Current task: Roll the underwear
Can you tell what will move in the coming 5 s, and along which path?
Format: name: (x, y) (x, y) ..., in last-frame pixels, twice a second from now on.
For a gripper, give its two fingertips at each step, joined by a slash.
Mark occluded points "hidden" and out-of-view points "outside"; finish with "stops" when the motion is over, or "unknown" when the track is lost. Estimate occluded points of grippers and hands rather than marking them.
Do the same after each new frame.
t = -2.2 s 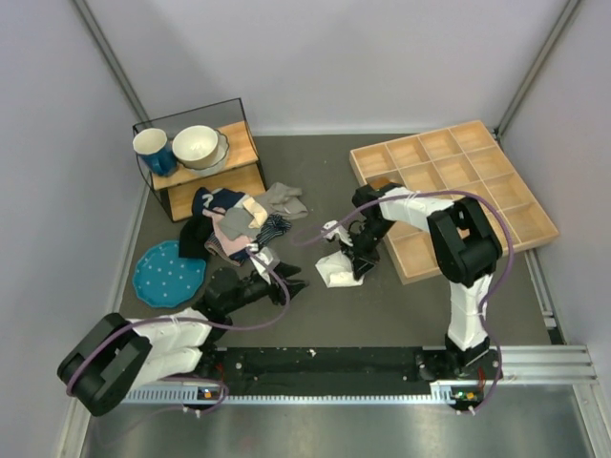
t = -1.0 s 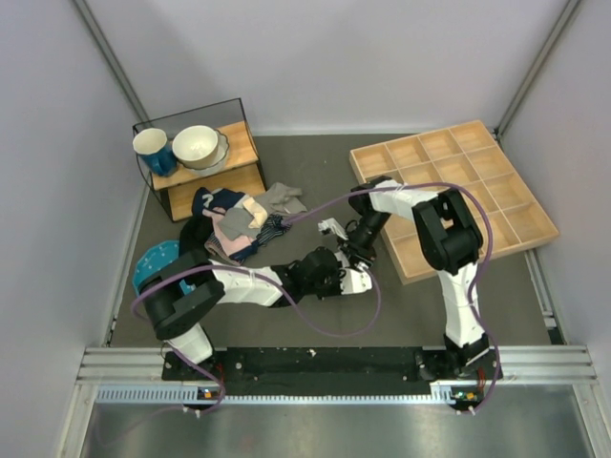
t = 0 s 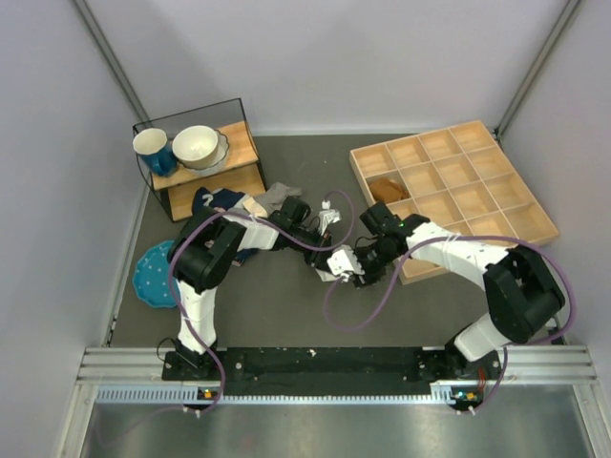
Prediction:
white underwear: (336, 265) hidden (341, 278) (344, 279) (347, 279) (350, 277) (353, 275) stops
robot's left gripper: (339, 273)/(339, 273) (335, 269)/(337, 271) (300, 260)/(307, 268) (318, 280)/(324, 296) (343, 272)/(345, 289) (343, 282)/(343, 282) (345, 278)/(345, 279) (346, 277)/(346, 277) stops
robot's right gripper: (357, 285)/(350, 272) (348, 275)/(345, 268) (351, 282)/(349, 279) (355, 284)/(354, 282) (355, 284)/(355, 282) (356, 284)/(356, 281) (354, 266)/(353, 257) (356, 272)/(356, 257) (356, 274)/(356, 261) stops

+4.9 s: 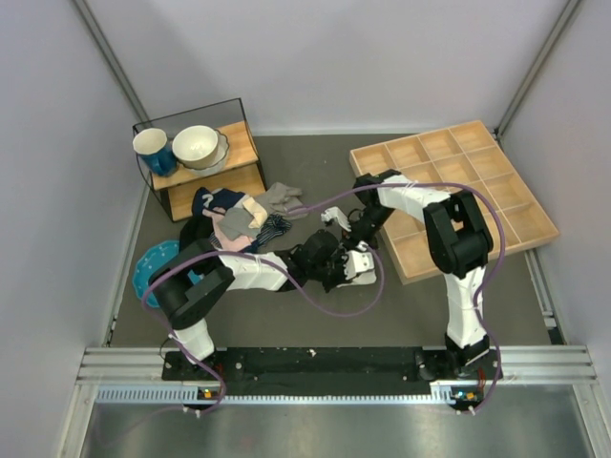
white underwear: (357, 275) (359, 277) (358, 274) (357, 274) (355, 274) (352, 253) (388, 203) (401, 224) stops
robot's left gripper: (349, 278)/(349, 279) (351, 282)/(351, 282) (348, 274)/(348, 274) (347, 273)/(347, 273) (331, 267)/(337, 279) (310, 249)/(322, 269) (276, 244)/(297, 271) (273, 247)/(293, 274) (272, 248)/(292, 275) (266, 245)/(288, 270) (241, 226)/(272, 241)
robot's right gripper: (355, 277)/(354, 263) (355, 281)/(353, 268) (362, 283)/(361, 272) (362, 282)/(361, 276) (361, 279)/(361, 279) (360, 262)/(360, 261) (398, 207)/(398, 206) (411, 232)/(412, 231) (406, 237)/(409, 226) (408, 211)/(414, 194) (418, 163)/(452, 146)

